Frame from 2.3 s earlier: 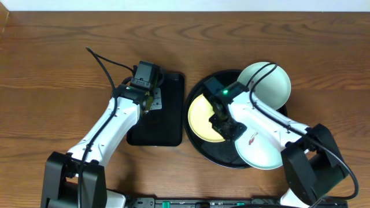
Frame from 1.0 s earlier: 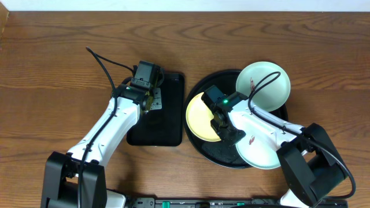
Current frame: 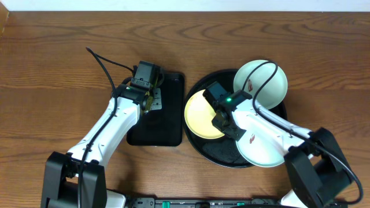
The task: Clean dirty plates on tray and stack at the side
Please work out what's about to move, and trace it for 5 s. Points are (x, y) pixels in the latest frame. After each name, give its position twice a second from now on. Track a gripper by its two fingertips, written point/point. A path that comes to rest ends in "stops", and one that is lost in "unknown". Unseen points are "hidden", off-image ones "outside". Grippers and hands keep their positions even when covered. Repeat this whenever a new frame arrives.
yellow plate: (209, 114) (212, 115) (214, 116) (220, 114) (225, 112) (228, 111) (222, 111) (220, 109) (221, 106) stops
robot's left gripper: (144, 99)/(147, 99) (144, 99)/(147, 99) (144, 99)/(147, 99) (144, 99)/(147, 99) (144, 99)/(147, 99) (144, 99)/(147, 99) (144, 99)/(147, 99) (143, 91)/(146, 90) (140, 89)/(143, 88) stops
robot's right gripper: (229, 130)/(229, 130) (234, 126)/(234, 126) (240, 124)/(240, 124) (247, 115)/(247, 115) (254, 109)/(254, 109) (250, 104)/(250, 104) (244, 106)/(244, 106) (244, 99)/(244, 99) (234, 90)/(234, 90) (238, 95)/(252, 95) (239, 93)/(247, 92)

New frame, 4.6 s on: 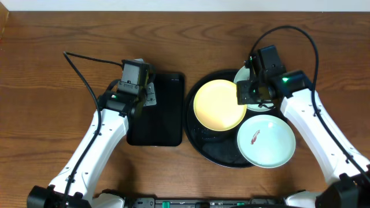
yellow plate: (220, 105) (220, 105) (219, 105) (220, 101) (223, 95) (221, 92) (221, 88) (232, 84) (267, 85) (302, 87) (330, 88)
robot's left gripper: (139, 90)/(142, 90) (139, 91)/(142, 91) (139, 91)/(142, 91) (139, 91)/(142, 91) (139, 91)/(142, 91) (139, 92)/(142, 91) (139, 92)/(142, 91) (139, 92)/(142, 91) (143, 94)/(145, 94) (148, 97)/(150, 97) (149, 100)/(152, 99)
robot's right gripper: (237, 94)/(256, 93) (239, 94)/(247, 93) (242, 98)/(242, 98) (249, 86)/(249, 86) (252, 86)/(252, 86) (251, 86)/(251, 86) (237, 85)/(237, 85) (240, 83)/(240, 83) (273, 75)/(273, 75) (359, 86)/(359, 86) (352, 105)/(353, 106)

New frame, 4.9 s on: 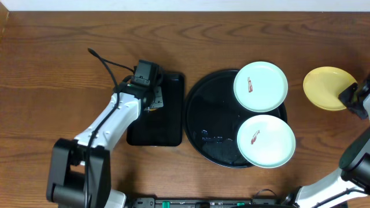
pale green plate: (261, 86) (261, 86) (261, 86) (257, 87) (240, 89) (224, 97) (228, 100) stops
robot's left gripper: (149, 99)/(151, 99) (152, 99)/(154, 99) (152, 98)/(154, 98) (152, 98)/(155, 97) (152, 98)/(155, 97) (152, 97)/(155, 97) (152, 97)/(155, 97) (146, 100)/(162, 100) (154, 98)/(156, 98) (144, 106)/(158, 106) (144, 104)/(161, 104)
robot's right gripper: (353, 105)/(353, 105) (335, 75)/(353, 87) (291, 65)/(308, 67) (280, 86)/(290, 86) (265, 84)/(265, 84) (245, 91)/(245, 91) (254, 95)/(254, 95) (255, 99)/(255, 99) stops

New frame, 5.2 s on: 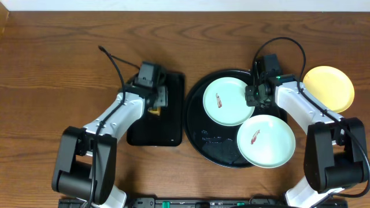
yellow sponge: (154, 106) (154, 105) (154, 106) (155, 108) (156, 96) (158, 92) (162, 93) (177, 88) (201, 86) (218, 82) (224, 82)
robot's left gripper: (145, 94)/(162, 94) (154, 97)/(157, 97) (147, 101)/(161, 101) (154, 104)/(155, 104) (153, 95)/(154, 95) (157, 95)/(158, 95) (159, 95)/(160, 95) (175, 90)/(176, 90) (206, 87)/(207, 88) (209, 92)/(211, 92) (218, 86)/(219, 86)

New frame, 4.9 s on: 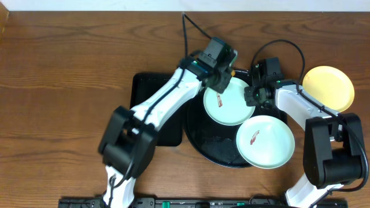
yellow sponge: (225, 80) (221, 90) (220, 93) (219, 94) (219, 94) (218, 94) (218, 94) (219, 96) (224, 107) (202, 89) (175, 76)
robot's left gripper: (219, 80)/(220, 81) (218, 87)/(219, 87) (215, 90)/(219, 92) (215, 88)/(220, 93) (215, 89)/(219, 92) (216, 91)/(217, 92) (216, 92)/(217, 92) (217, 95)/(218, 96) (223, 107)/(224, 108) (227, 94)/(228, 95) (162, 76)/(163, 76)

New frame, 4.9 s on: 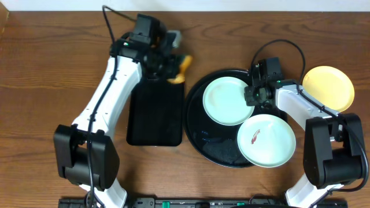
pale green plate: (229, 101) (229, 101) (229, 101) (235, 91) (236, 87) (233, 87) (233, 86) (234, 87) (300, 80) (330, 84) (325, 87)
yellow sponge: (179, 70) (157, 99) (154, 103) stops
robot's left gripper: (173, 71)/(174, 71) (150, 96)/(156, 96) (143, 100)/(161, 99) stops
robot's right gripper: (249, 97)/(254, 96) (247, 96)/(255, 95) (251, 95)/(252, 95) (257, 85)/(257, 85) (254, 80)/(254, 80) (244, 81)/(244, 81) (245, 81)/(245, 81) (251, 81)/(251, 81) (342, 89)/(342, 89) (355, 99)/(355, 99) (335, 94)/(345, 105)

